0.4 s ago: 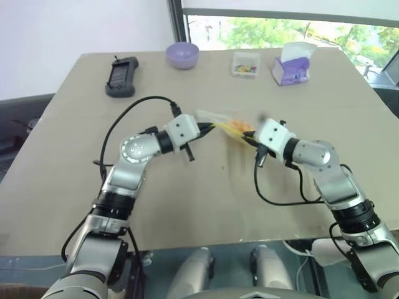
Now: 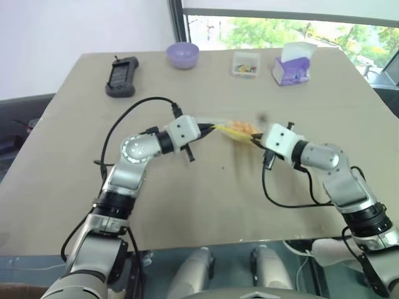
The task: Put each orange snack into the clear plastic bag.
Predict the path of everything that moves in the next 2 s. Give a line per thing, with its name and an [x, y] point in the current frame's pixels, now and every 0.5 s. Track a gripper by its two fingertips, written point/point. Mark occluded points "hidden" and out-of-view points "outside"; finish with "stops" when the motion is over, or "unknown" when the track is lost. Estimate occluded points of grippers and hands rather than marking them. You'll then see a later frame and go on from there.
clear plastic bag with yellow zipper: [233, 130] [236, 130] [238, 115] [243, 102] [243, 138]
round orange snack: [242, 131] [243, 129] [246, 123] [251, 103] [251, 136]
left gripper: [214, 125]/[215, 127] [213, 125]/[214, 127] [210, 90]/[211, 93] [220, 90]/[221, 92] [198, 148]/[206, 163]
right gripper: [252, 135]/[251, 139] [271, 135]/[270, 139] [286, 102]/[284, 107] [291, 100]/[289, 103] [296, 150]/[287, 166]

